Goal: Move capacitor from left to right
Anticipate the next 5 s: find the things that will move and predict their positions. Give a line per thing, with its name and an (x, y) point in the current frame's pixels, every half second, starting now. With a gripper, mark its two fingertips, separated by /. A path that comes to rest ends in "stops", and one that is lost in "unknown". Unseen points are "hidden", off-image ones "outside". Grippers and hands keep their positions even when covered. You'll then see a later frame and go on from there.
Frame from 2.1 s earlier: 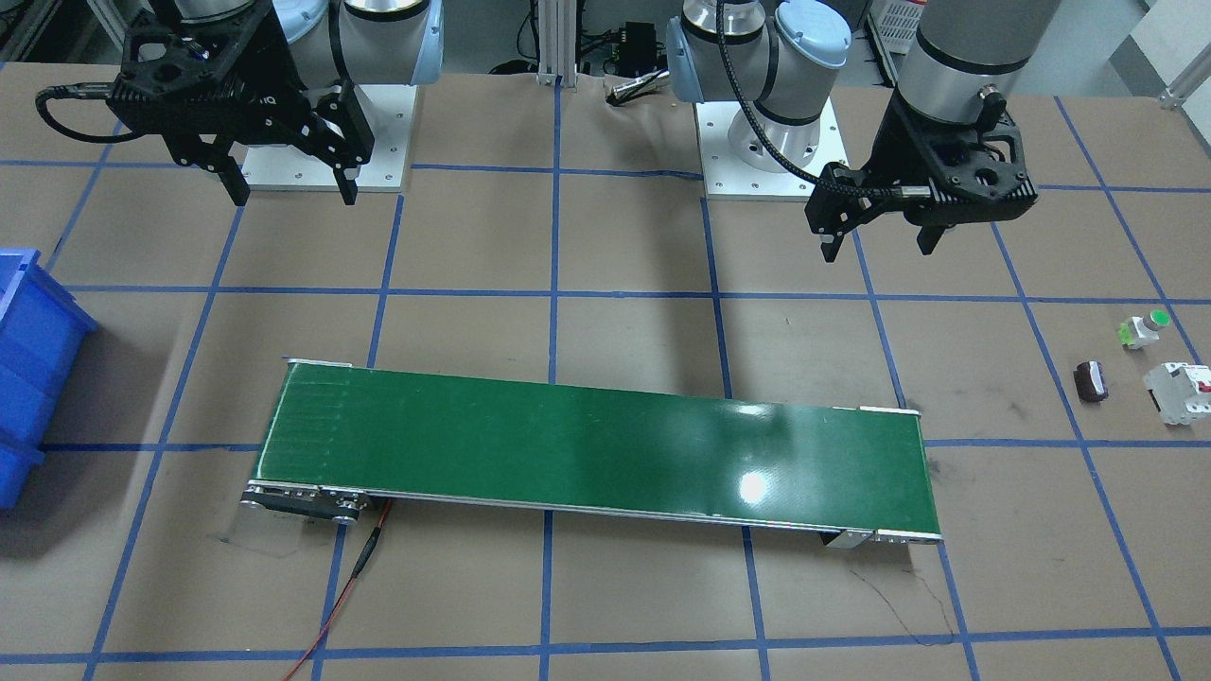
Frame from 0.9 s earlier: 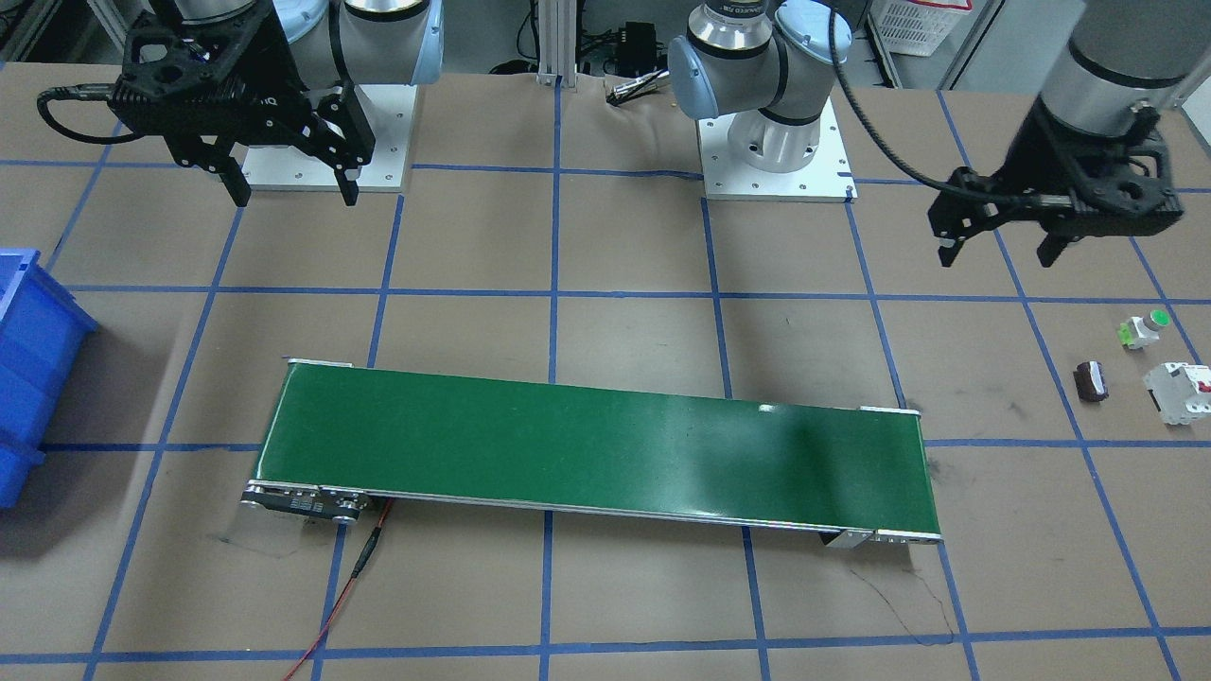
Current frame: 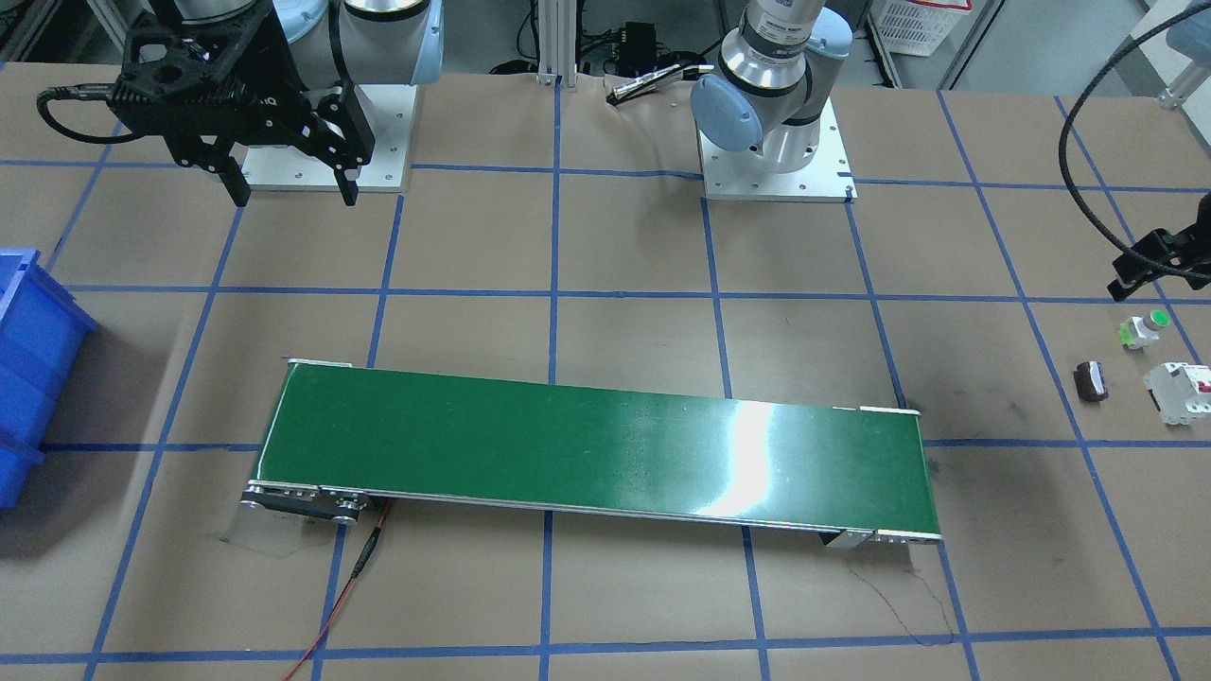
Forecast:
dark cylindrical capacitor: (1092, 380) (1092, 380) (1092, 380) (1092, 380) (1092, 380) (1092, 380) (1093, 378) (1071, 398) (1035, 432) (995, 466) (941, 505)
robot's left gripper: (1187, 288)/(1118, 299) (1182, 323)/(1121, 331) (1148, 349)/(1092, 348) (1127, 356)/(1073, 353) (1110, 364)/(1059, 358) (1100, 369)/(1052, 361) (1084, 368)/(1060, 364) (1104, 366)/(1083, 363) (1093, 396)/(1065, 391) (994, 448)/(964, 444) (934, 489)/(907, 487)
robot's right gripper: (349, 204)/(251, 204) (349, 204)/(250, 204) (349, 203)/(251, 204) (349, 204)/(250, 204) (350, 203)/(252, 204) (349, 203)/(251, 203) (349, 203)/(251, 203) (351, 203)/(252, 204) (355, 228)/(259, 229) (360, 281)/(268, 280) (360, 295)/(269, 294)

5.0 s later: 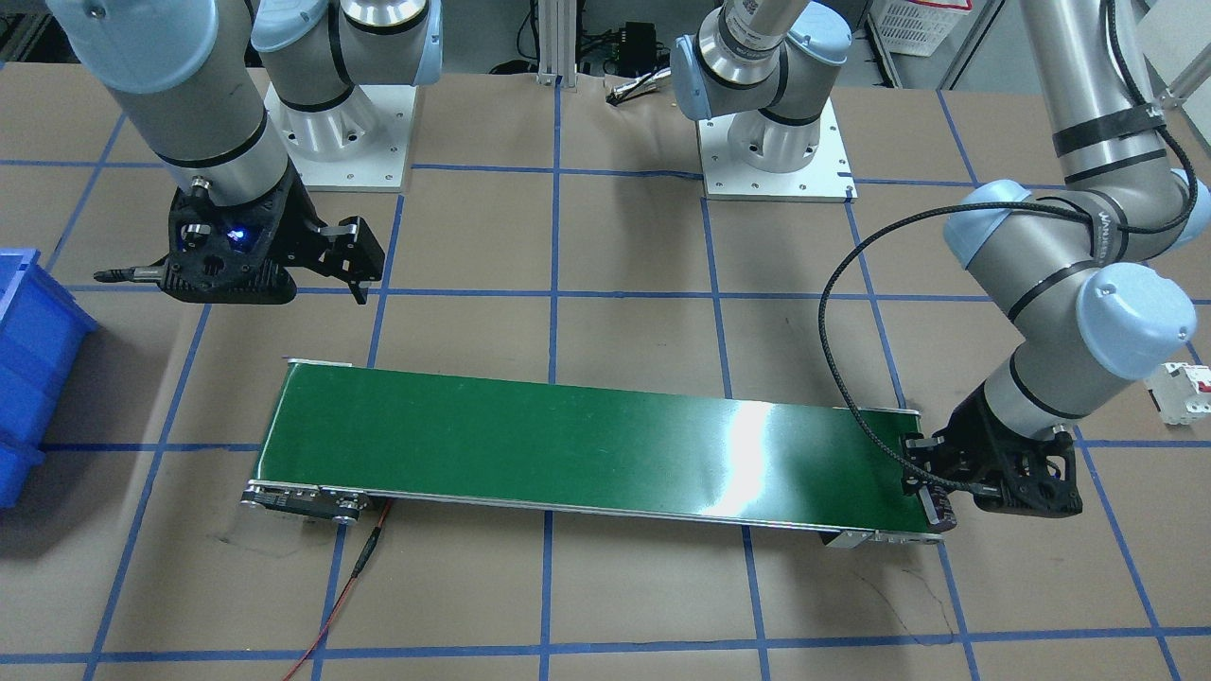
dark cylindrical capacitor: (939, 507) (921, 495) (903, 482) (874, 475) (835, 472) (801, 469) (768, 466) (730, 462) (690, 459) (650, 456) (613, 453)
robot's left gripper: (932, 490)/(906, 487) (917, 475)/(892, 474) (908, 459)/(882, 460) (918, 436)/(853, 441) (894, 383)/(813, 380) (890, 354)/(808, 350) stops
robot's right gripper: (360, 296)/(270, 295) (363, 304)/(274, 303) (364, 306)/(275, 305) (364, 308)/(276, 307) (371, 339)/(284, 338) (378, 402)/(302, 403) (371, 410)/(303, 417) (376, 420)/(310, 428) (378, 427)/(313, 435) stops

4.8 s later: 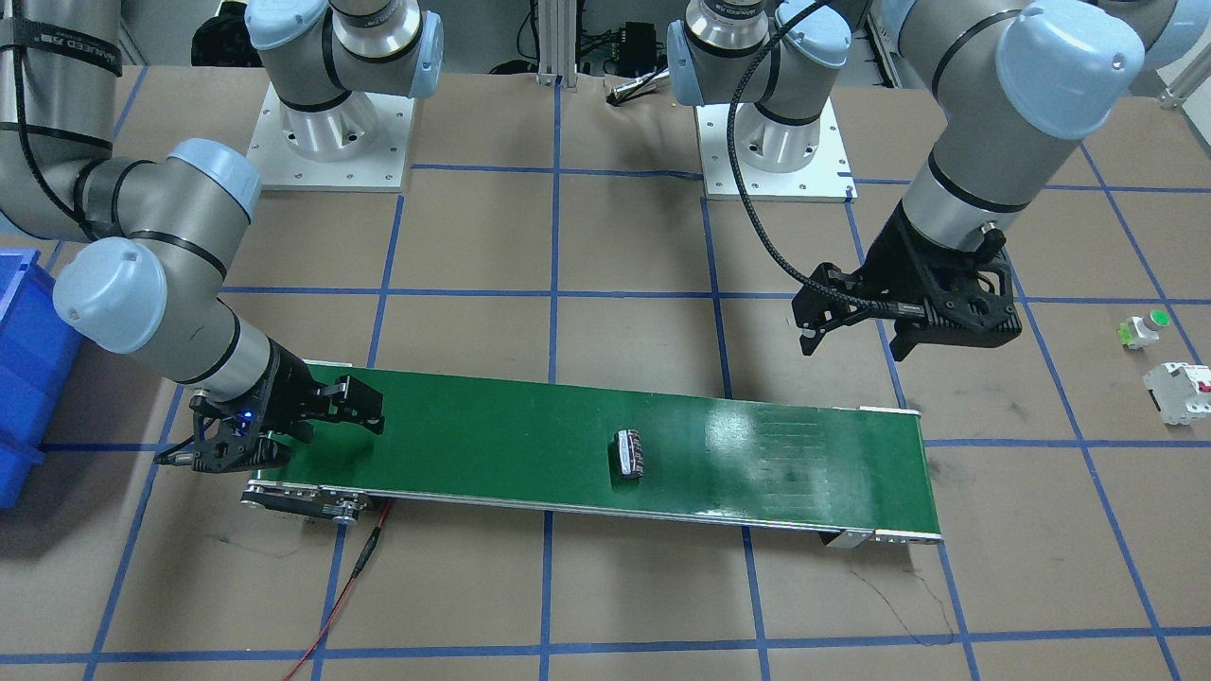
dark cylindrical capacitor: (628, 454) (594, 451) (561, 448) (530, 446) (496, 444) (455, 440) (415, 437) (362, 433) (288, 429) hidden hidden
robot's right gripper: (379, 427)/(314, 435) (388, 425)/(322, 434) (391, 423)/(325, 432) (407, 418)/(339, 428) (425, 417)/(356, 425) (452, 415)/(382, 422) (438, 420)/(370, 424) (413, 424)/(379, 425) (327, 420)/(297, 419) (93, 386)/(57, 389) outside

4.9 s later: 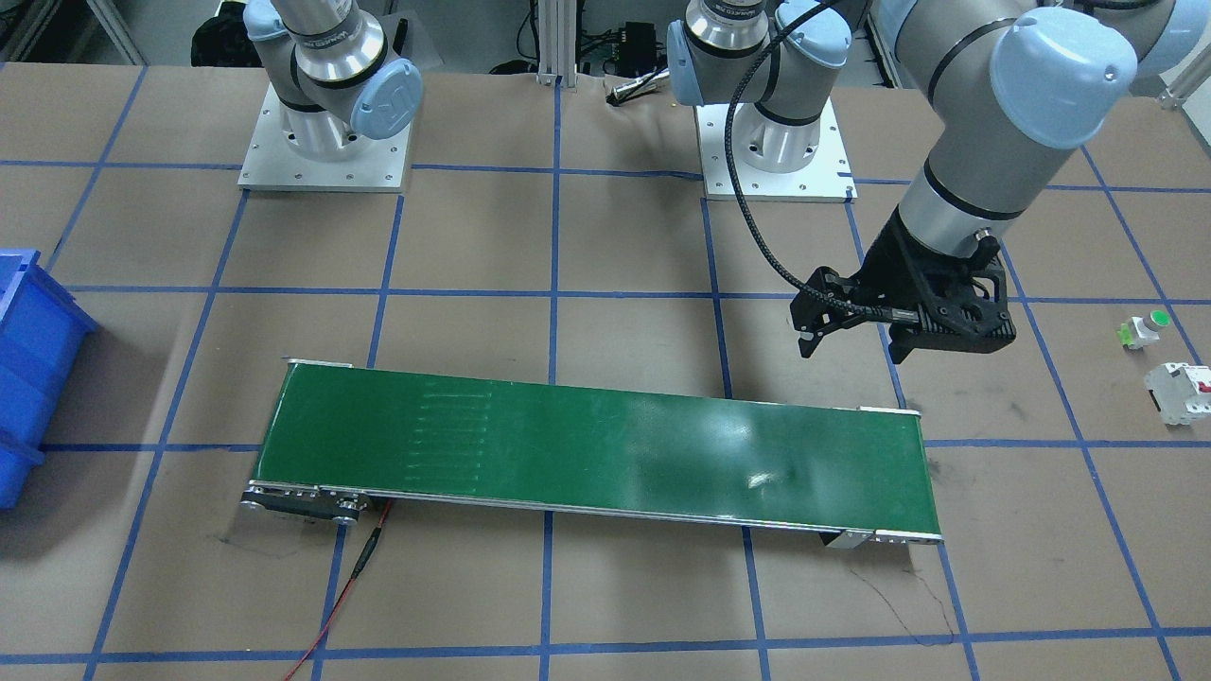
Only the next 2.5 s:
robot's left gripper: (887, 356)/(805, 351) (888, 348)/(806, 343) (893, 321)/(809, 315) stops
robot's right gripper: outside outside outside outside (126, 269)/(20, 283) (349, 241)/(250, 244)

